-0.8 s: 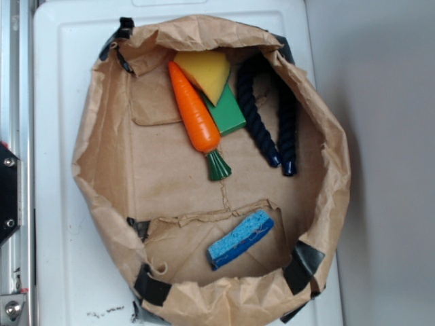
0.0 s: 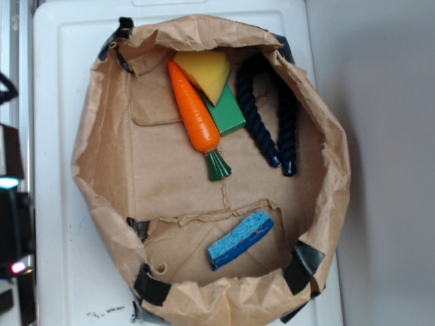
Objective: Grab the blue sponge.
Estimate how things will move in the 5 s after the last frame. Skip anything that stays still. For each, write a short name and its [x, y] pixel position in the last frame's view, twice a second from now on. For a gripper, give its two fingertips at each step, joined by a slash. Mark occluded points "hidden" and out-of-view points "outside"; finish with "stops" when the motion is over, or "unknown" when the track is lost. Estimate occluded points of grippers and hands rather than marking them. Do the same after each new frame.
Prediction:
blue sponge: [240, 239] [240, 239] [240, 239] [240, 239] [240, 239] [240, 239] [242, 244] [248, 256] [254, 268] [257, 267] [258, 267]
robot's right gripper: [11, 168]/[20, 273] [12, 168]/[20, 273] [105, 185]/[122, 277] [179, 182]/[208, 254] [179, 183]/[209, 254] [183, 172]/[213, 237] [181, 162]/[210, 219] [206, 215]/[237, 270] [219, 221]/[253, 278] [228, 228]/[260, 282] [232, 234]/[260, 286]

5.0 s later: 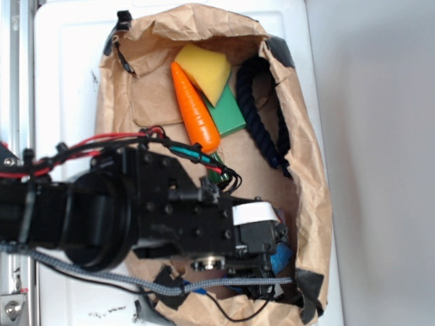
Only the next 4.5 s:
blue sponge: [258, 267] [253, 262] [244, 252] [240, 241] [240, 239] [241, 240] [240, 239] hidden [234, 191] [229, 164]
robot's right gripper: [232, 234]/[260, 286] [231, 247]/[250, 280] [232, 251]/[245, 271] [228, 207]/[238, 221] [215, 194]/[234, 223] [205, 215]/[237, 268] [221, 233]/[253, 284] [233, 243]/[255, 278] [223, 204]/[244, 243] [218, 150]/[240, 192]

